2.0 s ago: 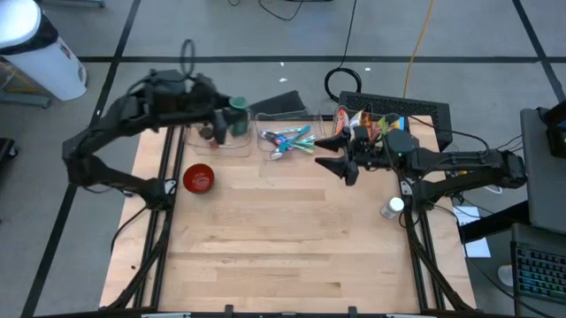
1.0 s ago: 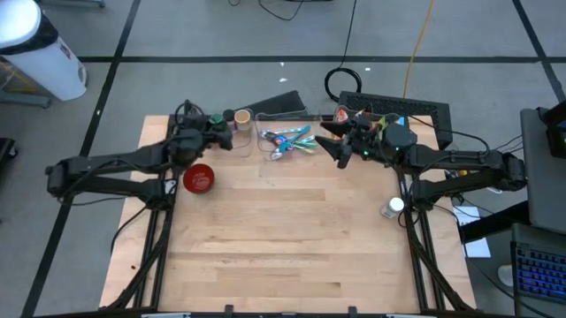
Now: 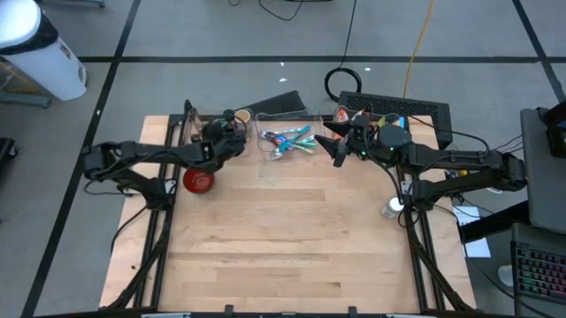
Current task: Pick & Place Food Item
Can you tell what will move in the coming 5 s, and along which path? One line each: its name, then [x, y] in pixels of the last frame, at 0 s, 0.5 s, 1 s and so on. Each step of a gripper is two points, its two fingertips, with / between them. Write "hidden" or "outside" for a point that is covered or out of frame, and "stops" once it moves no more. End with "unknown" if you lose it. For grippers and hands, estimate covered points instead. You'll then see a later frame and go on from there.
robot's left gripper: [218, 125]/[229, 124] [217, 128]/[228, 127] [216, 128]/[227, 126] [218, 127]/[232, 125] [222, 122]/[236, 123] [218, 111]/[232, 115] [240, 114]/[249, 122] [251, 127]/[258, 135] [262, 137]/[269, 146] stops
robot's right gripper: [315, 136]/[323, 124] [315, 136]/[324, 124] [315, 135]/[324, 124] [314, 136]/[323, 125] [314, 136]/[323, 125] [313, 141]/[320, 128] [336, 171]/[339, 153] [374, 198]/[378, 180] [385, 205]/[393, 189] [394, 209]/[402, 193] [393, 209]/[401, 194]

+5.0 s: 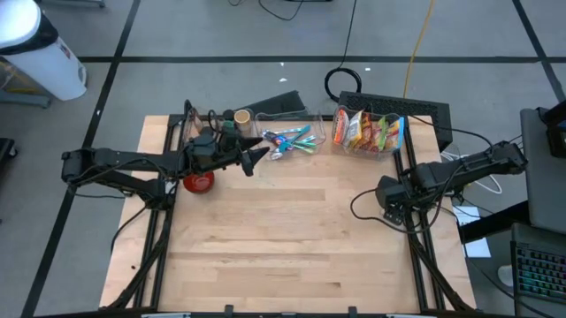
white-capped spice bottle: hidden [390, 209] [357, 213] [327, 204] [322, 199] [323, 196] [324, 192] [325, 170] [329, 160] [329, 162] [326, 168]
robot's left gripper: [264, 139]/[270, 148] [264, 139]/[270, 148] [268, 145]/[272, 155] [298, 157]/[299, 171] [320, 187]/[318, 200] [322, 182]/[321, 196] [323, 185]/[322, 196] [327, 173]/[326, 183] [328, 153]/[327, 164] [329, 156]/[328, 168] [324, 143]/[321, 165]
robot's right gripper: [393, 209]/[401, 194] [393, 210]/[397, 201] [367, 214]/[371, 205] [333, 204]/[334, 196] [331, 196]/[331, 186] [331, 191]/[331, 180] [330, 190]/[330, 179] [331, 186]/[330, 168] [326, 176]/[326, 158] [320, 172]/[320, 161] [320, 179]/[319, 169]

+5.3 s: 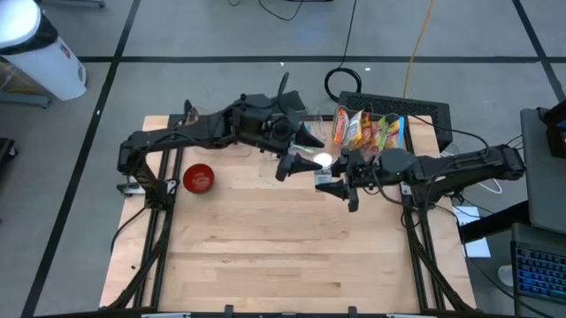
white-capped spice bottle: [323, 171] [311, 175] [310, 176] [309, 173] [270, 148] [232, 129] [233, 136] [238, 139] hidden hidden hidden
robot's left gripper: [323, 145]/[320, 166] [322, 158]/[321, 177] [312, 164]/[312, 182] [314, 167]/[313, 178] [283, 144]/[284, 155] [228, 115]/[236, 124] [226, 131]/[236, 135] [229, 130]/[240, 131] [234, 127]/[245, 127] [230, 122]/[242, 123] [235, 130]/[246, 130]
robot's right gripper: [317, 183]/[316, 172] [307, 188]/[307, 178] [305, 190]/[304, 181] [305, 190]/[305, 180] [313, 181]/[311, 161] [319, 162]/[320, 143] [318, 163]/[319, 144] [316, 164]/[317, 145] stops

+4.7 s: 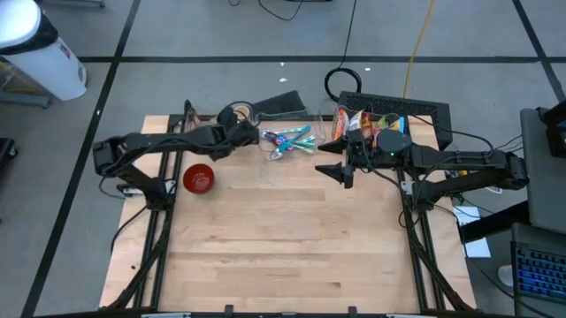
robot's left gripper: [232, 125]/[243, 126] [236, 133]/[247, 133] [237, 135]/[247, 135] [236, 136]/[248, 136] [236, 135]/[249, 137] [237, 134]/[250, 136] [235, 127]/[248, 130] [231, 103]/[239, 110] [192, 111]/[198, 118] [198, 126]/[203, 131] [203, 131]/[209, 136]
robot's right gripper: [315, 167]/[318, 148] [315, 166]/[318, 149] [315, 166]/[318, 149] [315, 166]/[318, 149] [315, 166]/[318, 150] [315, 166]/[318, 149] [315, 166]/[318, 150] [325, 154]/[328, 137] [355, 135]/[365, 119] [348, 141]/[359, 129] [346, 150]/[356, 135]

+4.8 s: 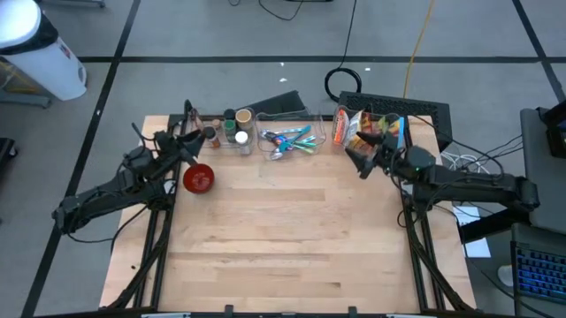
robot's left gripper: [203, 130]/[208, 134] [202, 130]/[209, 137] [204, 133]/[212, 141] [210, 139]/[217, 146] [206, 139]/[214, 144] [212, 144]/[217, 148] [216, 148]/[218, 151] [220, 154]/[221, 155] stops
robot's right gripper: [345, 147]/[356, 132] [351, 150]/[362, 136] [356, 152]/[366, 138] [354, 157]/[364, 143] [356, 153]/[367, 140] [358, 150]/[371, 137] [359, 148]/[372, 136] [360, 146]/[372, 136] [356, 154]/[366, 140] [359, 149]/[363, 145] [361, 147]/[361, 146]

